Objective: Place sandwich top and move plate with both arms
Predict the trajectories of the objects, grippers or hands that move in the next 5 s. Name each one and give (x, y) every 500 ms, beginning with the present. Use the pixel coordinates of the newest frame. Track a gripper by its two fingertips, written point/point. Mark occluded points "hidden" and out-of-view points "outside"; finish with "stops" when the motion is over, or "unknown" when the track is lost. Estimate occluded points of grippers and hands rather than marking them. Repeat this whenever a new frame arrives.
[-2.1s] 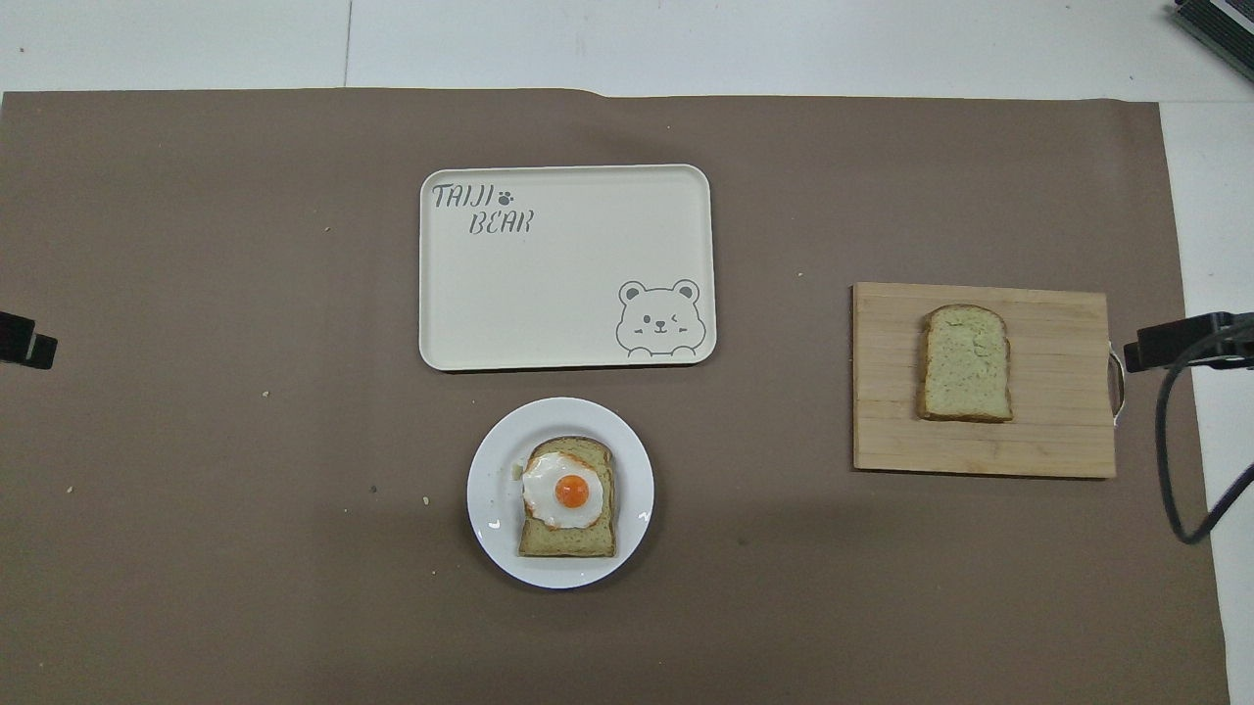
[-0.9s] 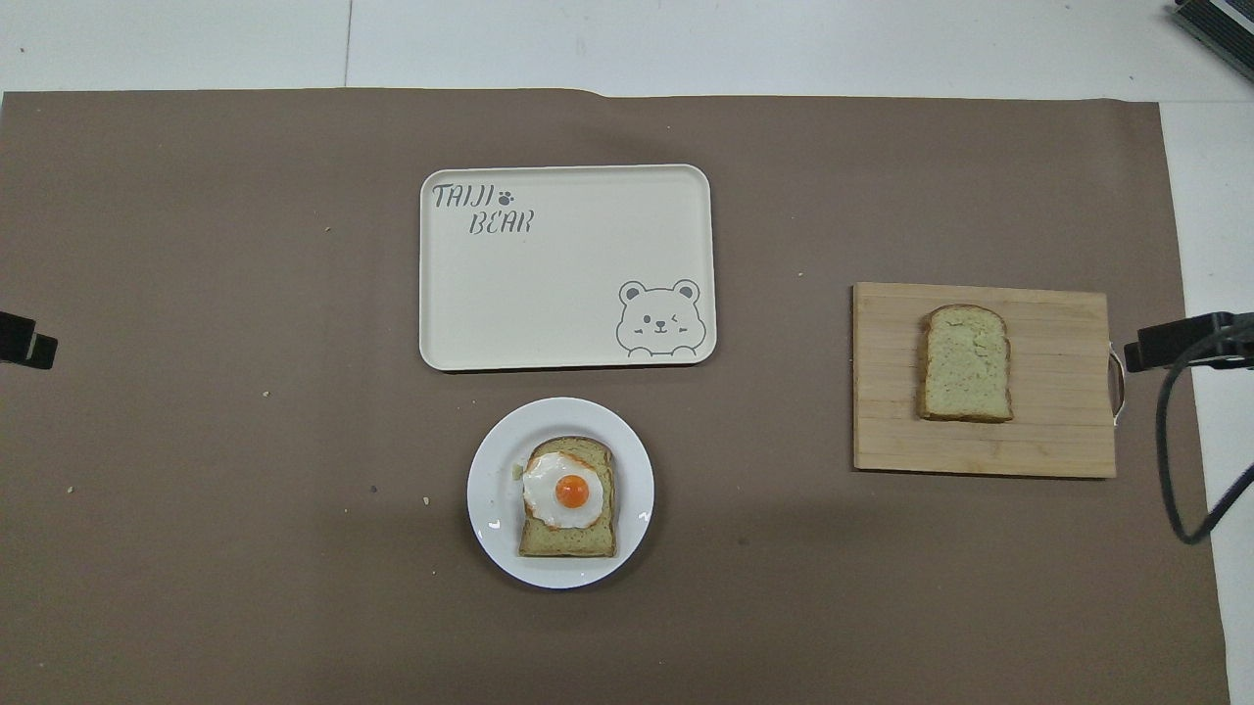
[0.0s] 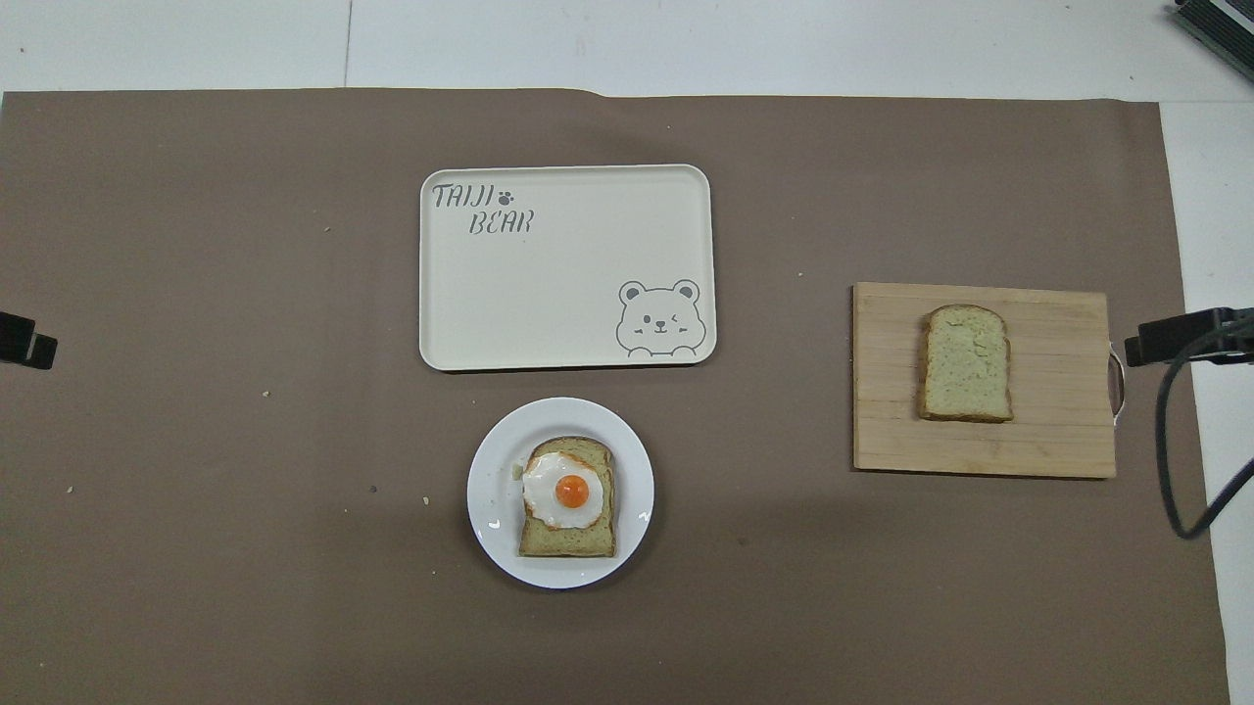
robot's right gripper: (1249, 349)/(1136, 351) (1249, 349)/(1136, 351) (1249, 349)/(1136, 351) (1249, 349)/(1136, 351) (1249, 349)/(1136, 351) (1249, 350)/(1136, 352) (1238, 340)/(1128, 342) (1145, 324)/(1051, 326) (1076, 301)/(995, 300) (1030, 309)/(960, 302) (1037, 336)/(971, 328)

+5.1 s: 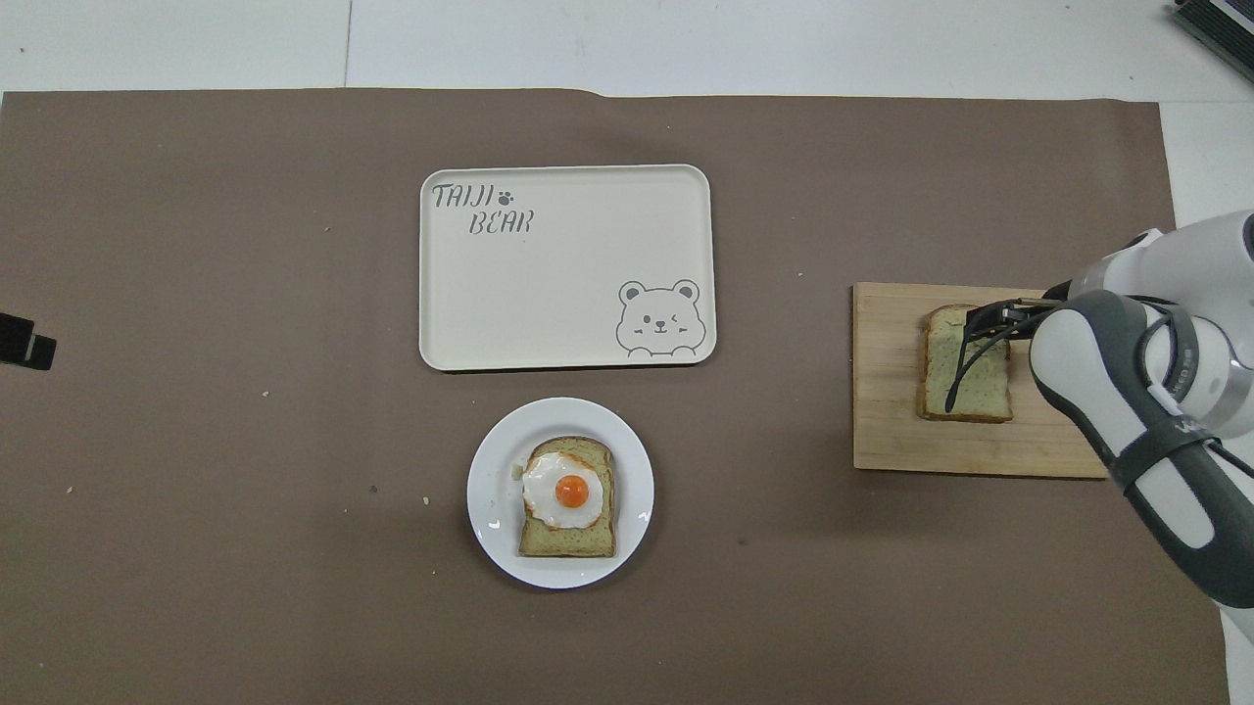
plain bread slice: (966, 364) (966, 364) (961, 362) (957, 354) (933, 347) (879, 362) (775, 392) (676, 431) (607, 472) (567, 500) (556, 507)
robot's left gripper: (36, 352)/outside (32, 352)/outside (30, 352)/outside (35, 352)/outside (37, 353)/outside (40, 367)/outside (39, 369)/outside (35, 369)/outside (32, 369)/outside (33, 376)/outside (34, 384)/outside
robot's right gripper: (1034, 342)/(969, 334) (1018, 356)/(962, 349) (998, 352)/(992, 352) (995, 344)/(992, 344) (982, 326)/(979, 326) (931, 344)/(927, 344) (830, 371)/(827, 370) (707, 416)/(703, 415) (653, 452)/(649, 452) (605, 489)/(601, 489) (598, 493)/(590, 492)

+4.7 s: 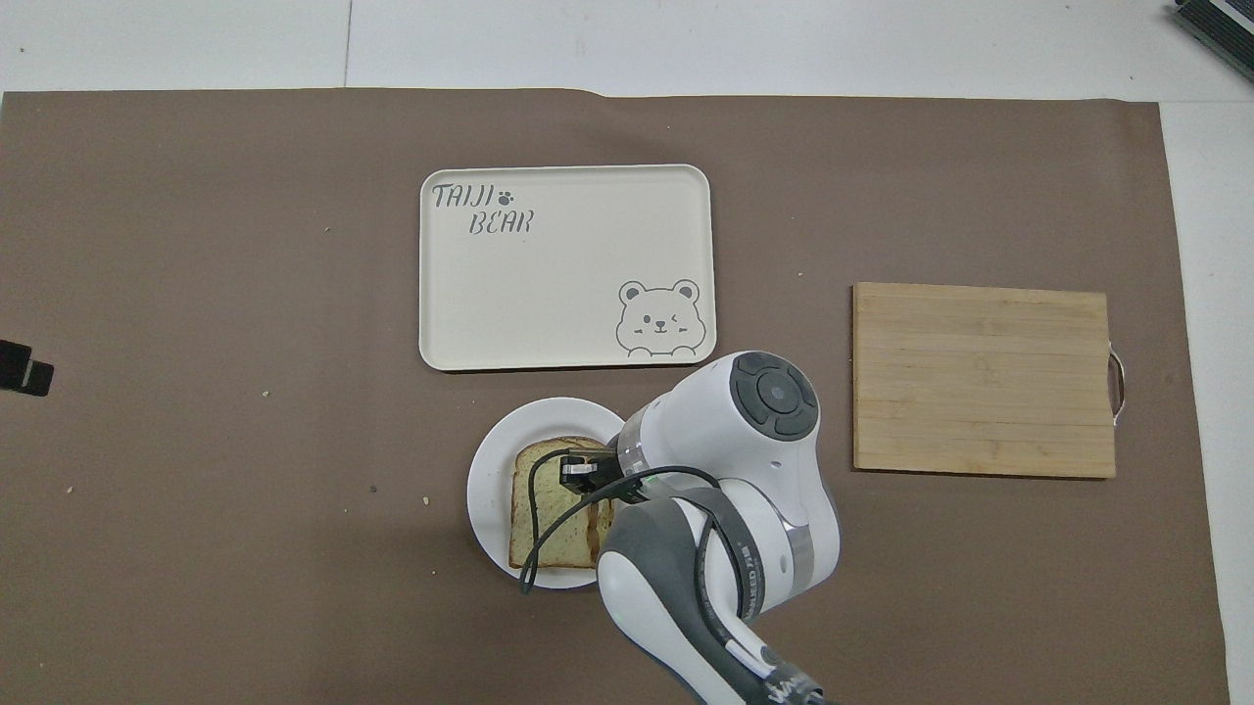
robot's left gripper: (34, 378)/outside (36, 385)/outside (47, 395)/outside (58, 401)/outside (65, 407)/outside (139, 438)/(33, 425) (275, 448)/(197, 443) (363, 479)/(304, 472) (407, 499)/(369, 492) (433, 506)/(409, 501) (444, 511)/(427, 505)
robot's right gripper: (592, 492)/(588, 491) (608, 491)/(587, 488) (700, 436)/(624, 436) (839, 385)/(755, 381) (1004, 347)/(910, 341) (1095, 340)/(990, 329) (1191, 339)/(1078, 329) (1194, 330)/(1081, 329) (1206, 335)/(1093, 332) (1227, 341)/(1115, 336) (1227, 341)/(1114, 336)

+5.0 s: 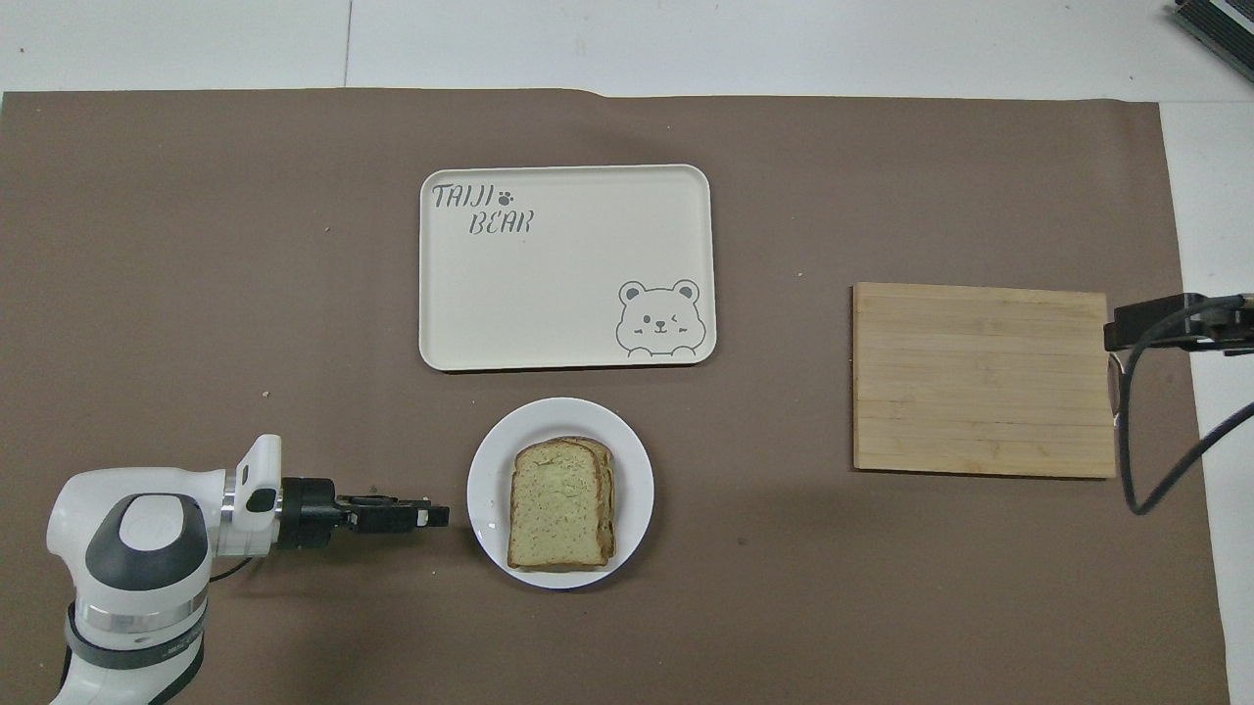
plain bread slice: (556, 507) (556, 507) (556, 507) (556, 507) (555, 505) (544, 460) (521, 366) (527, 290) (562, 261) stops
white round plate: (560, 492) (560, 492) (560, 492) (560, 492) (559, 490) (549, 446) (526, 354) (528, 281) (563, 253) stops
bread slice with fried egg: (568, 497) (568, 497) (568, 497) (568, 497) (567, 496) (558, 452) (536, 361) (538, 288) (572, 259) stops
robot's left gripper: (444, 512)/(427, 506) (459, 488)/(450, 487) (476, 489)/(465, 489) (490, 495)/(482, 495) (487, 496)/(486, 496) (479, 474)/(478, 474) (447, 360)/(446, 361) (447, 282)/(446, 283) (491, 262)/(490, 263) (509, 267)/(492, 275) (489, 272)/(460, 276)

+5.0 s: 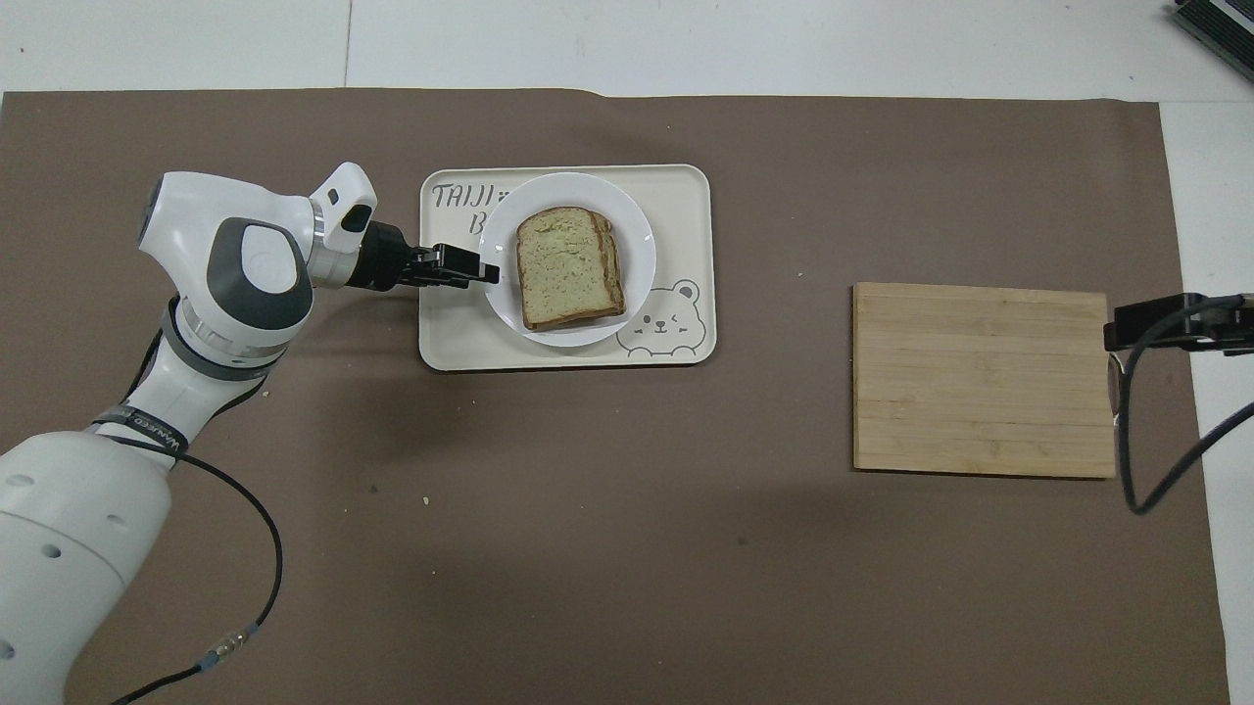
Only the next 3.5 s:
robot's left gripper: (493, 272)/(464, 277) (397, 260)/(343, 255) (266, 262)/(187, 245) (95, 286)/outside (13, 315)/outside (9, 320)/outside (15, 341)/outside (21, 356)/outside

